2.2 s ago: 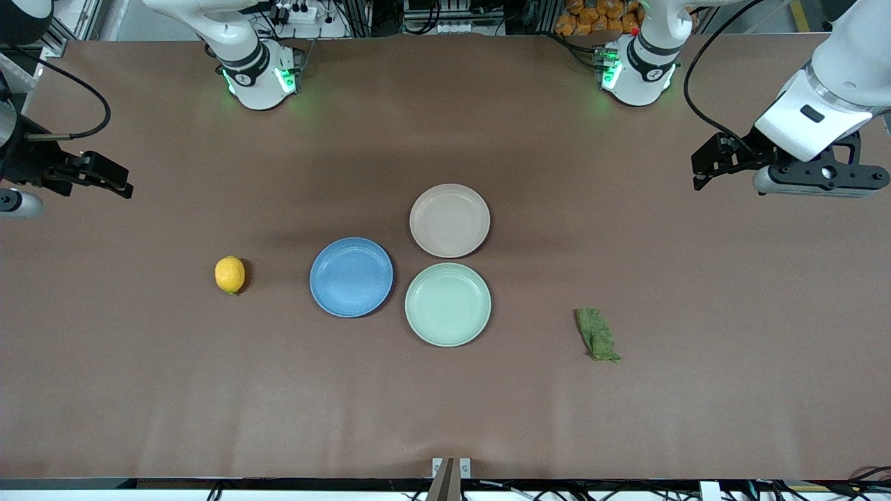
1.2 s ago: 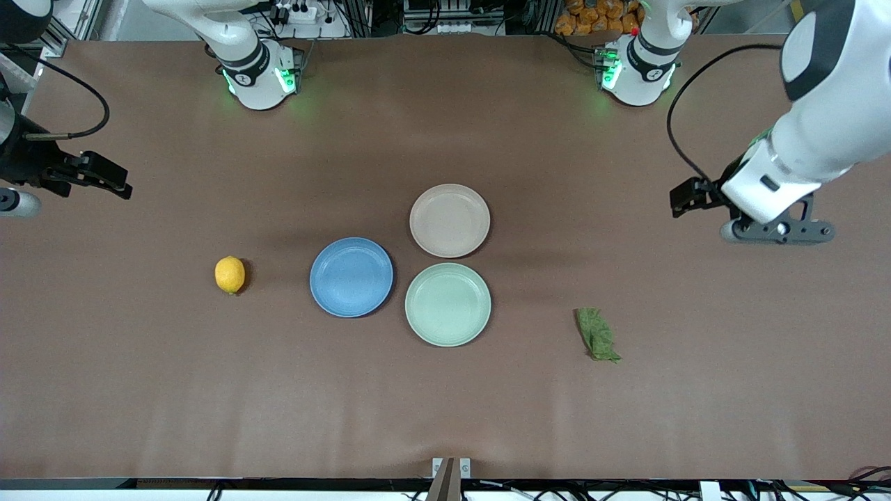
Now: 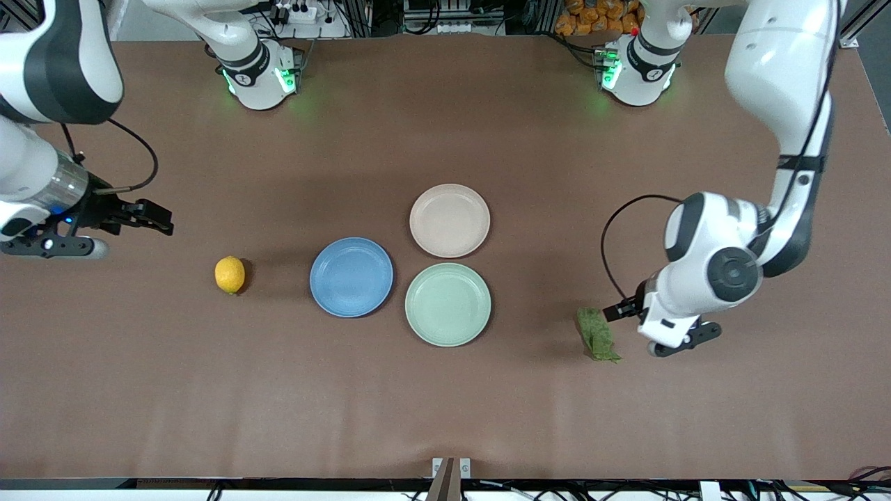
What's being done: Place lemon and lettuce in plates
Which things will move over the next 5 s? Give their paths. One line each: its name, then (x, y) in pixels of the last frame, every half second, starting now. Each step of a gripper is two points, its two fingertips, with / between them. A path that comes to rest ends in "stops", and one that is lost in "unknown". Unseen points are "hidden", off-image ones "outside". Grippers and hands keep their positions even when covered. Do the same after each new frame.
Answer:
yellow lemon: (230, 274) (230, 274) (230, 274) (230, 274) (230, 274) (230, 274) (230, 274) (230, 274) (243, 279) (271, 280) (303, 276)
green lettuce leaf: (597, 334) (597, 334) (597, 334) (597, 334) (597, 335) (597, 336) (591, 330) (560, 298) hidden hidden hidden
robot's left gripper: (613, 314)/(650, 299) (597, 334)/(631, 316) (593, 340)/(624, 322) (581, 340)/(612, 323) (588, 343)/(608, 331) (595, 339)/(595, 338) (590, 341)/(591, 340) (559, 308)/(560, 307) (498, 251)/(499, 251) (464, 214)/(465, 214) (449, 198)/(452, 197)
robot's right gripper: (121, 230)/(169, 230) (154, 240)/(197, 238) (173, 252)/(213, 251) (196, 267)/(233, 267) (207, 273)/(243, 274) (217, 277)/(251, 277) (219, 280)/(252, 280) (226, 282)/(247, 282) (238, 283)/(259, 283) (274, 293)/(296, 291) (312, 282)/(333, 281)

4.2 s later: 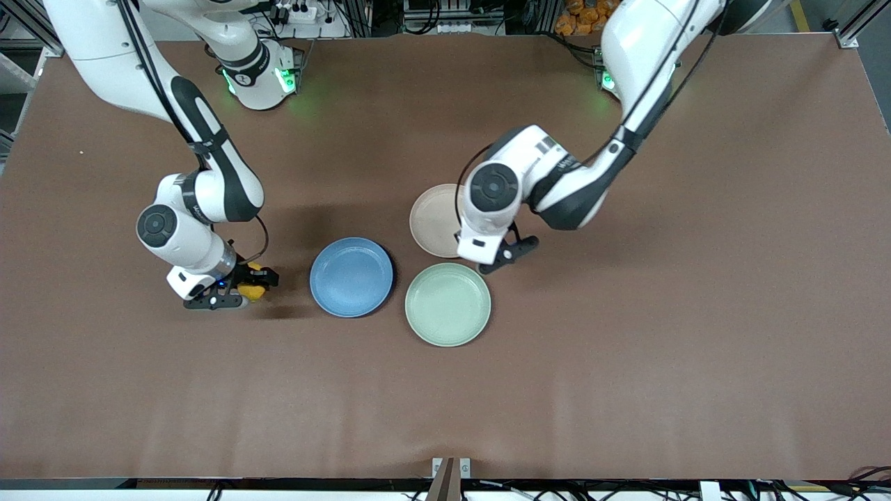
yellow lemon: (251, 283) (283, 278) (315, 274) (339, 271) (343, 271) stops
robot's left gripper: (482, 234)/(483, 233) (458, 208)/(460, 207) (444, 198)/(454, 193) (436, 208)/(468, 193) (469, 245)/(504, 228) (528, 282)/(566, 268) (585, 304)/(626, 295) (609, 304)/(651, 303) (610, 274)/(651, 275) (663, 255)/(709, 254) (688, 240)/(738, 238)
robot's right gripper: (247, 289)/(269, 287) (289, 290)/(311, 289) (322, 277)/(344, 277) (334, 277)/(355, 278) (341, 277)/(363, 279) (334, 278)/(368, 281) (322, 280)/(358, 283) (277, 292)/(318, 292) (189, 290)/(234, 294) (129, 272)/(178, 277) (102, 237)/(153, 244)

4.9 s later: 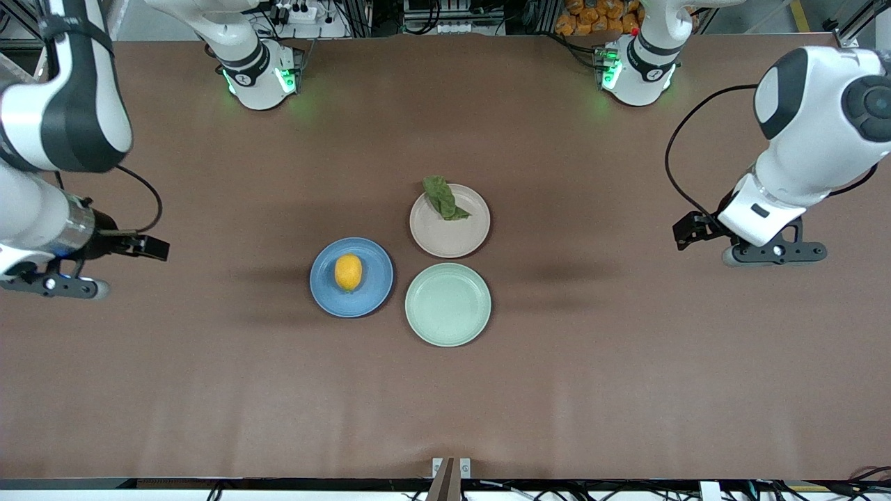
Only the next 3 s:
robot's left gripper: (681, 247)/(730, 245) (704, 212)/(757, 209) (722, 185)/(779, 182) (728, 181)/(788, 179) (724, 177)/(782, 176) (723, 187)/(781, 186) (724, 192)/(782, 191)
robot's right gripper: (113, 248)/(163, 255) (83, 212)/(136, 219) (67, 196)/(122, 203) (61, 191)/(117, 199) (51, 202)/(106, 211) (50, 197)/(106, 206) (63, 189)/(118, 197)

